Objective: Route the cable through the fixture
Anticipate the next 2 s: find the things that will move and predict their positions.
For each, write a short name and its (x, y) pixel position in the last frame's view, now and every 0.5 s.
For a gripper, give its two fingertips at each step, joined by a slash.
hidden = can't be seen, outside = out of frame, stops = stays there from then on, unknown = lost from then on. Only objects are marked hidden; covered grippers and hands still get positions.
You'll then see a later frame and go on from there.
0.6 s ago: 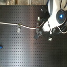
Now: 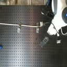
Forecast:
robot gripper: (52, 22)/(51, 24) (52, 24)/(51, 26) (53, 25)/(52, 26) (54, 24)/(53, 25) (52, 23)/(51, 25)

